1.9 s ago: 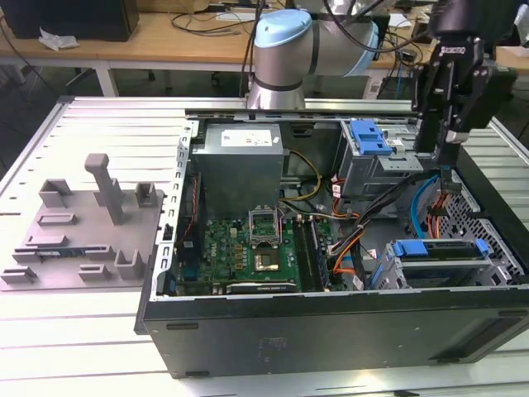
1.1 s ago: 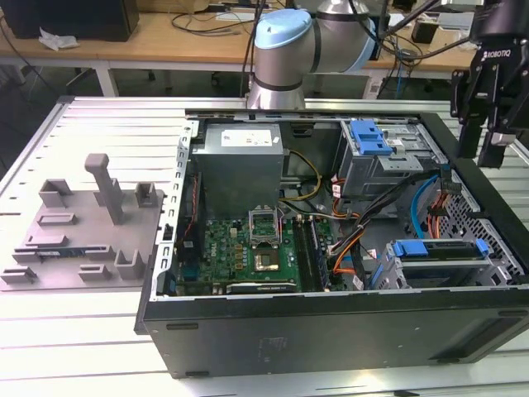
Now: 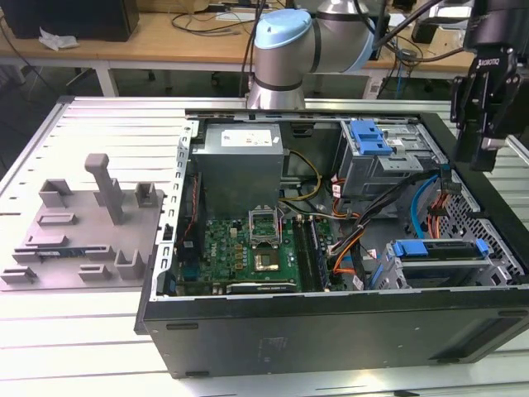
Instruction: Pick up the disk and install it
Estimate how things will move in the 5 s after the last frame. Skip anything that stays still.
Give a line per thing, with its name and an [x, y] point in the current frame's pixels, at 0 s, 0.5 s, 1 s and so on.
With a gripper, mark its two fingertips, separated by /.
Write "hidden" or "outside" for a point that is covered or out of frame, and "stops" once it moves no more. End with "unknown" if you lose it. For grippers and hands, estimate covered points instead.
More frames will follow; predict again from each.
gripper: [464, 161]/[481, 169] [462, 161]/[478, 169] [458, 157]/[474, 163] [453, 160]/[468, 166] [446, 166]/[461, 172] [446, 173]/[461, 179] [447, 176]/[462, 182] [449, 179]/[461, 184] stops

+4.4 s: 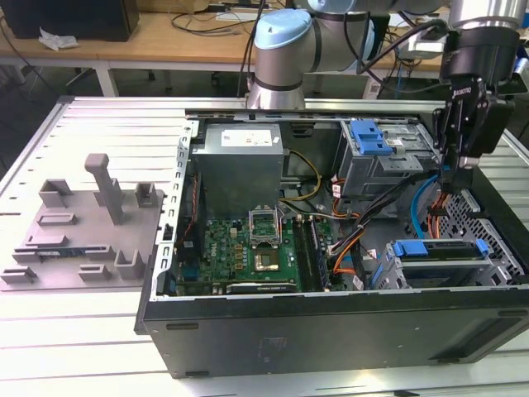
black SATA power connector: [451, 188] [451, 189] [450, 189] [450, 190] [449, 191] [449, 191] [450, 192] [450, 195] [449, 197] [449, 198] [451, 202]
gripper: [449, 183]/[461, 187] [449, 182]/[461, 185] [453, 184]/[457, 185] [451, 187]/[455, 188] [450, 188]/[453, 189] [450, 188]/[453, 189] [451, 189]/[453, 190] [454, 193]/[456, 194] [451, 193]/[454, 194] [451, 195]/[453, 196] [453, 199]/[456, 200]

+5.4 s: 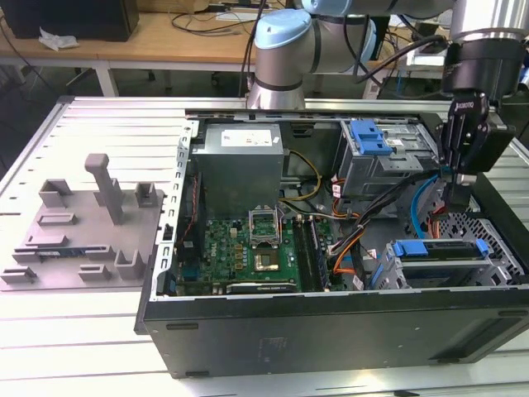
black SATA power connector: [454, 205] [452, 203] [451, 202] [452, 203] [454, 206] [456, 213] [458, 218] [460, 220] [461, 222] stops
gripper: [456, 202]/[458, 203] [454, 199]/[456, 201] [453, 196]/[456, 198] [455, 193]/[458, 195] [456, 202]/[458, 204] [459, 211]/[462, 214] [460, 215]/[463, 218] [462, 218]/[465, 222] [464, 222]/[466, 225] stops

